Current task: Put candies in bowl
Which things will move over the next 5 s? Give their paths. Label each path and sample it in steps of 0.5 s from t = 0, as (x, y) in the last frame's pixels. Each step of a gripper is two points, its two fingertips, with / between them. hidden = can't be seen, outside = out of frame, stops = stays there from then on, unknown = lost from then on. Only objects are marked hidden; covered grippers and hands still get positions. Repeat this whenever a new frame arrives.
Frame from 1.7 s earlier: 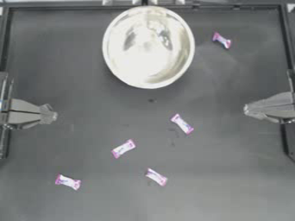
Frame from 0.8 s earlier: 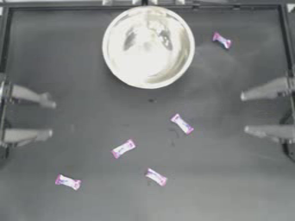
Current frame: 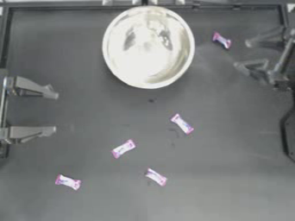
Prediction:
pink and white wrapped candy: (222, 41) (222, 41) (222, 41) (222, 41) (222, 41) (222, 41) (222, 41) (222, 41) (227, 32) (195, 26) (177, 40)
left gripper: (59, 96)/(56, 129) (60, 97)/(59, 129) (62, 97)/(61, 128) (62, 97)/(62, 128) (64, 96)/(64, 126) (66, 97)/(67, 126) (67, 97)/(67, 126) (67, 96)/(67, 126) (66, 97)/(67, 125) (66, 97)/(67, 126) (65, 99)/(66, 128)
right gripper: (246, 44)/(235, 65) (237, 37)/(229, 52) (231, 32)/(225, 41) (228, 30)/(222, 37) (225, 32)/(219, 40) (223, 36)/(216, 44) (223, 36)/(216, 45) (222, 38)/(218, 44) (227, 29)/(224, 36) (196, 22)/(192, 29) (180, 23)/(173, 36)

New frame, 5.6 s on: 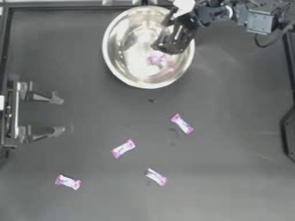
left gripper: (63, 102)/(65, 129) (58, 108)/(59, 134) (53, 121)/(54, 148) (57, 138)/(58, 166) (61, 149)/(60, 176) (64, 159)/(63, 186) (67, 169)/(65, 196) (68, 172)/(66, 194) (69, 174)/(67, 191) (69, 176)/(68, 188) (70, 177)/(69, 185)
right gripper: (162, 24)/(152, 46) (161, 33)/(154, 58) (186, 75)/(183, 103) (197, 100)/(199, 133) (201, 107)/(205, 140) (205, 114)/(211, 147) (210, 121)/(217, 154) (210, 121)/(216, 153) (210, 120)/(216, 152) (211, 119)/(217, 151) (212, 118)/(218, 149)

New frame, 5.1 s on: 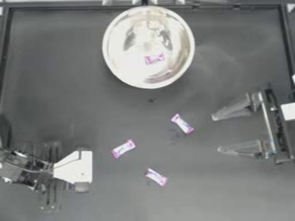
pink and white wrapped candy: hidden (81, 125) (87, 103) (114, 73) hidden (147, 34) (144, 41) (142, 45) stops
left gripper: (70, 178)/(69, 184) (76, 139)/(76, 146) (83, 100)/(85, 108) (111, 70)/(112, 77) (131, 45)/(133, 52) (141, 33)/(145, 41) (143, 22)/(152, 39) (138, 25)/(148, 46) (123, 55)/(132, 79) (112, 73)/(120, 97) (111, 87)/(118, 111)
right gripper: (212, 118)/(218, 149) (216, 105)/(219, 136) (218, 97)/(218, 125) (217, 96)/(217, 124) (215, 94)/(214, 122) (214, 93)/(212, 121) (213, 93)/(210, 118) (199, 97)/(193, 117) (190, 102)/(186, 119) (187, 108)/(182, 125) (184, 111)/(183, 126)

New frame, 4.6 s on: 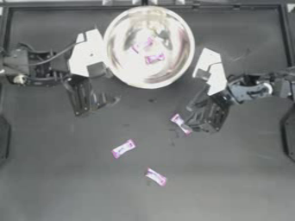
pink and white wrapped candy: (182, 124) (182, 124) (182, 124) (182, 124) (182, 124) (183, 123) (181, 120) (172, 85) (165, 54) (161, 39) (160, 43)
left gripper: (111, 75)/(119, 99) (111, 88)/(117, 113) (110, 93)/(115, 118) (108, 98)/(114, 122) (107, 102)/(112, 126) (106, 104)/(111, 127) (106, 105)/(111, 128) (110, 112)/(115, 135) (117, 117)/(122, 139) (122, 122)/(127, 144) (122, 128)/(128, 149)
right gripper: (187, 108)/(181, 125) (183, 112)/(183, 126) (183, 113)/(181, 128) (183, 115)/(178, 130) (183, 116)/(177, 131) (183, 119)/(179, 127) (182, 117)/(179, 124) (172, 82)/(169, 89) (165, 51)/(161, 58) (165, 34)/(160, 43) (176, 34)/(168, 46)

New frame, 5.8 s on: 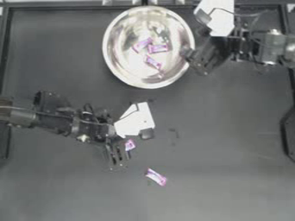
pink and white wrapped candy: (153, 62) (153, 62) (153, 62) (153, 62) (153, 62) (153, 62) (153, 62) (155, 62) (157, 61) (159, 61) (160, 60)
pink and white wrapped candy: (124, 149) (124, 149) (124, 149) (125, 149) (125, 146) (127, 125) (129, 94) (133, 81) (138, 74) (140, 70) (140, 72)
left gripper: (124, 136)/(130, 157) (124, 137)/(130, 157) (124, 141)/(128, 155) (124, 145)/(126, 153) (124, 142)/(126, 149) (125, 122)/(127, 129) (127, 90)/(128, 97) (132, 69)/(135, 80) (138, 51)/(143, 67) (139, 43)/(146, 63) (131, 51)/(140, 74)
right gripper: (194, 33)/(180, 52) (198, 41)/(184, 63) (198, 45)/(184, 67) (198, 47)/(184, 70) (202, 70)/(189, 91) (202, 82)/(189, 105) (201, 89)/(189, 112) (199, 92)/(188, 116) (197, 94)/(187, 118) (195, 101)/(186, 126) (191, 117)/(184, 144)

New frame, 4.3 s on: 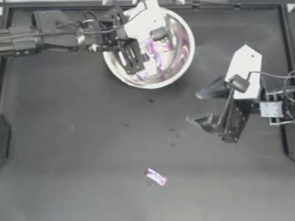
left gripper: (142, 40)/(149, 59) (134, 48)/(142, 70) (125, 56)/(136, 81) (119, 63)/(129, 87) (113, 69)/(123, 93) (106, 75)/(116, 99) (106, 76)/(116, 100) (105, 77)/(115, 101) (103, 78)/(113, 102) (101, 79)/(110, 102) (99, 80)/(108, 103)
right gripper: (196, 95)/(187, 119) (193, 111)/(184, 137) (189, 128)/(182, 155) (178, 141)/(171, 167) (167, 155)/(159, 179) (156, 169)/(148, 191) (155, 170)/(146, 190) (155, 172)/(149, 185) (157, 164)/(153, 172) (158, 148)/(155, 155) (159, 137)/(156, 144)

